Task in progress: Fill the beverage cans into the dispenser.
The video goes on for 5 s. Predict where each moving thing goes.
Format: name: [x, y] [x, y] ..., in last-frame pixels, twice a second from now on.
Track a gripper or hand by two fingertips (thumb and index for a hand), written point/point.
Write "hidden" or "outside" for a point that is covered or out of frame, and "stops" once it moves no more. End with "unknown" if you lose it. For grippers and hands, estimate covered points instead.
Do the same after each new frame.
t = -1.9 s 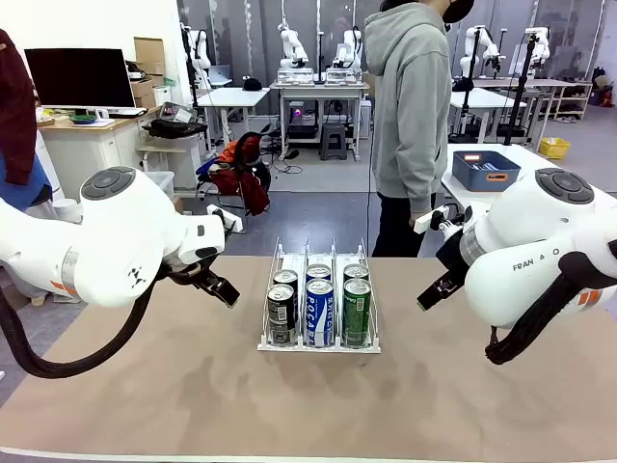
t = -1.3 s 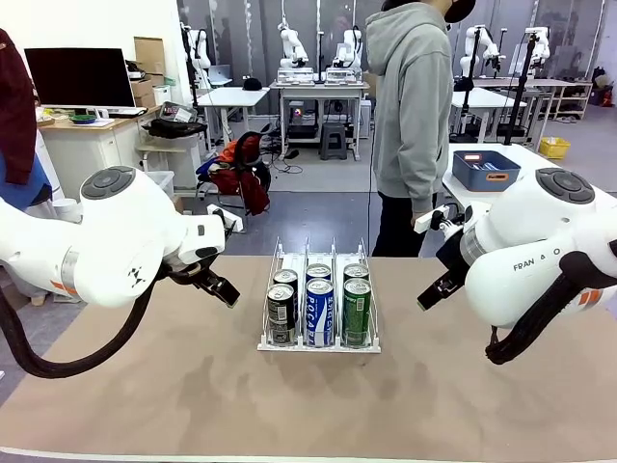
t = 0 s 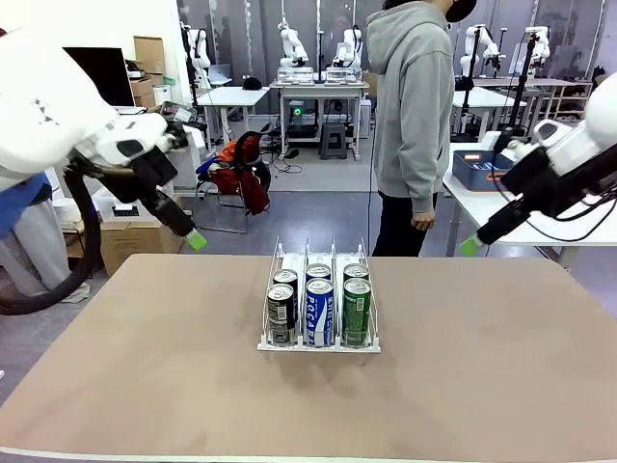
robot's left gripper: [201, 250]/[183, 233] [197, 242]/[179, 226] [195, 235]/[181, 219] [174, 150]/[164, 144] [164, 92]/[149, 91] [165, 92]/[150, 88] [164, 91]/[150, 87] [166, 85]/[152, 80] [164, 75]/[150, 69] stops
robot's right gripper: [481, 239]/[464, 252] [488, 233]/[470, 245] [487, 220]/[472, 231] [525, 142]/[514, 140] [567, 94]/[556, 89] [569, 94]/[558, 89] [570, 94]/[558, 89] [576, 82]/[564, 79] [585, 69]/[571, 70] [585, 68]/[571, 70] [590, 56]/[575, 59]

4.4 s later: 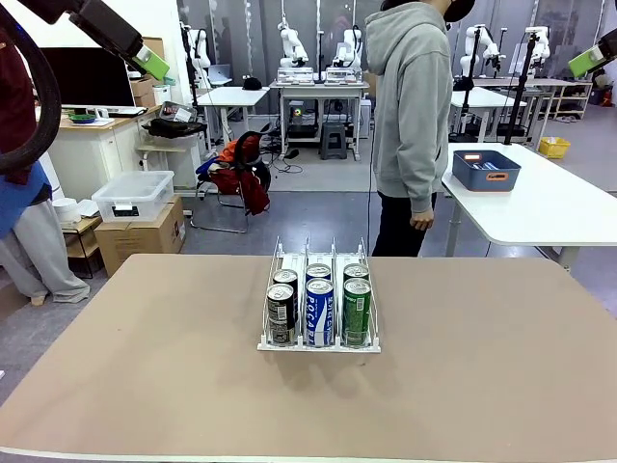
green and white cider can: hidden hidden hidden hidden hidden hidden hidden hidden hidden [391, 175] [320, 173]
blue plastic basket: [486, 171] [486, 171] [486, 171] [486, 171] [485, 170] [484, 170] [478, 146] [473, 144] [443, 158] [406, 175] [327, 175]
hand on the left: [432, 224]/[427, 231] [431, 224]/[426, 230] [431, 224]/[426, 230] [431, 224]/[426, 230] [464, 200]/[459, 207] [497, 176]/[492, 184] [497, 147]/[490, 156] [473, 144]/[466, 153] [420, 153]/[414, 165] [361, 163]/[356, 178] [280, 160]/[270, 172]
hand on the right: outside outside outside outside outside outside [468, 119]/[474, 121] [475, 121]/[483, 124] [461, 137]/[470, 141] [443, 156]/[451, 162] [378, 157]/[382, 171]
robot's right gripper: [585, 68]/[571, 70] [588, 61]/[574, 63] [590, 55]/[575, 57] stops

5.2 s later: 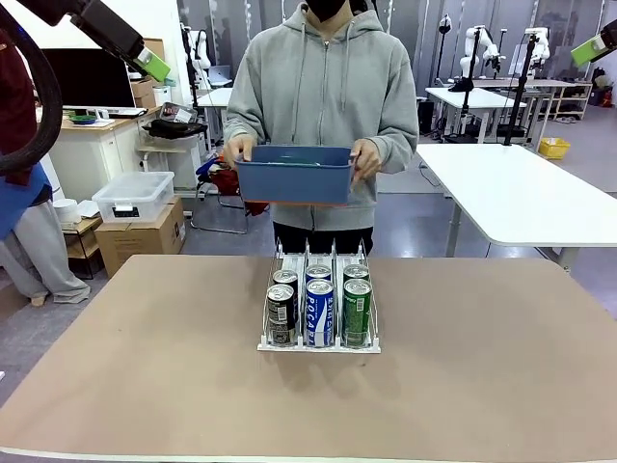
green and white cider can: [292, 172] [284, 172] [284, 172] [297, 175] [314, 181] [319, 167] [348, 150] [394, 131] [439, 112] [448, 105] [455, 111]
blue plastic basket: [295, 175] [288, 176] [288, 177] [298, 179] [308, 188] [316, 185] [313, 182] [301, 179] [290, 175] [284, 175] [295, 178]
hand on the left: [248, 159]/[236, 169] [238, 164]/[228, 174] [237, 165]/[227, 176] [247, 167]/[236, 178] [259, 174]/[248, 181] [266, 174]/[256, 182] [263, 171]/[253, 180] [252, 167]/[242, 177] [242, 163]/[232, 173] [233, 163]/[224, 173] [243, 165]/[233, 177]
hand on the right: [352, 157]/[355, 175] [345, 155]/[347, 173] [346, 156]/[349, 174] [306, 156]/[301, 162] [308, 163]/[314, 179] [318, 159]/[318, 173] [345, 146]/[350, 160] [384, 127]/[400, 144] [422, 109]/[450, 128] [430, 101]/[459, 121] [438, 106]/[466, 127]

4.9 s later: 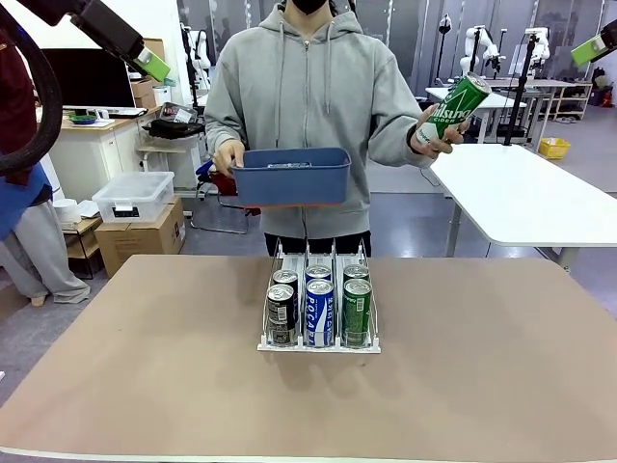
green and white cider can: [453, 110] [462, 114] [464, 114] [466, 115] stops
blue plastic basket: [292, 177] [305, 178] [308, 179] [310, 180] stops
hand on the left: [240, 165]/[231, 176] [253, 167]/[242, 178] [255, 167]/[245, 179] [257, 168]/[247, 180] [257, 169]/[249, 180] stops
hand on the right: [436, 105]/[465, 126] [444, 109]/[472, 131] [447, 110]/[475, 132] stops
robot's right gripper: [589, 55]/[575, 58] [589, 55]/[575, 58] [589, 55]/[575, 58] [585, 57]/[572, 59] [548, 68]/[539, 68] [525, 72]/[517, 72] [526, 72]/[518, 72] [504, 83]/[496, 83] [494, 89]/[486, 90] [486, 98]/[478, 99] [478, 108]/[469, 109]

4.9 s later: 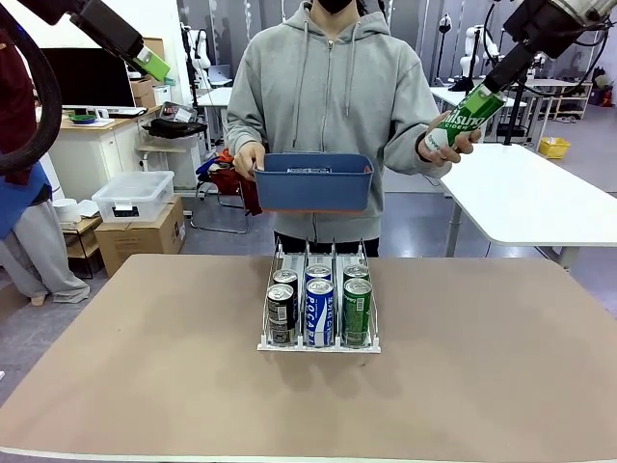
green and white cider can: [465, 120] [467, 120] [467, 119] [467, 119] [467, 121] [468, 122] [468, 122] [468, 122] [469, 128] [474, 141] [479, 154]
blue plastic basket: [313, 183] [313, 183] [313, 183] [313, 183] [312, 183] [313, 182] [316, 180] [319, 178] [323, 176] [328, 176] [333, 175]
hand on the left: [261, 169]/[253, 180] [261, 170]/[253, 180] [261, 168]/[253, 180] [260, 168]/[252, 179] [259, 168]/[250, 179] [259, 167]/[251, 179] [262, 166]/[253, 178] [265, 166]/[255, 177] [269, 164]/[259, 176] [275, 163]/[266, 175] [281, 161]/[273, 174]
hand on the right: [448, 112]/[475, 136] [450, 112]/[477, 135] [450, 112]/[478, 134] [450, 112]/[478, 135] [451, 113]/[479, 136] [441, 118]/[466, 144] [416, 129]/[433, 162] [391, 140]/[400, 180] [378, 147]/[382, 191] [382, 149]/[386, 191] [386, 151]/[389, 192]
robot's right gripper: [478, 107]/[470, 109] [470, 114]/[466, 115] [470, 113]/[469, 114] [474, 112]/[468, 112] [474, 112]/[469, 113] [474, 113]/[469, 114] [474, 113]/[469, 114] [474, 113]/[469, 114] [474, 113]/[469, 114] [474, 113]/[469, 114] [482, 121]/[475, 121]

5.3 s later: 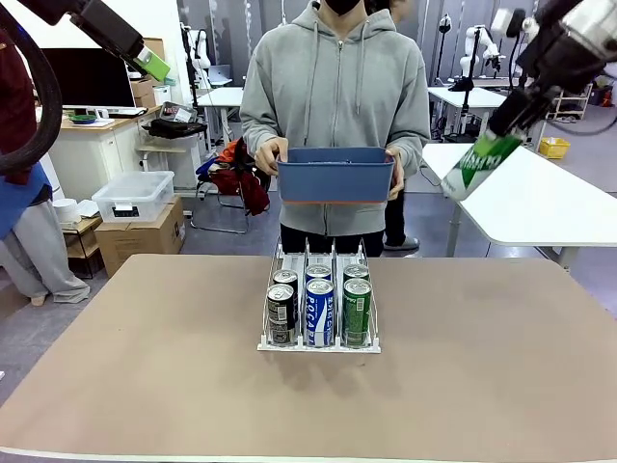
green and white cider can: [482, 162] [451, 230] [445, 244] [439, 252] [431, 261] [418, 274] [399, 291] [386, 302] [384, 306] [377, 308] [367, 300]
robot's right gripper: [491, 152]/[479, 152] [463, 223]/[446, 225] [455, 233]/[438, 236] [457, 231]/[440, 234] [450, 240]/[429, 244] [436, 262]/[411, 267] [412, 281]/[387, 287] [399, 292]/[374, 298] [399, 295]/[374, 300] [392, 298]/[367, 302] [385, 289]/[361, 291]

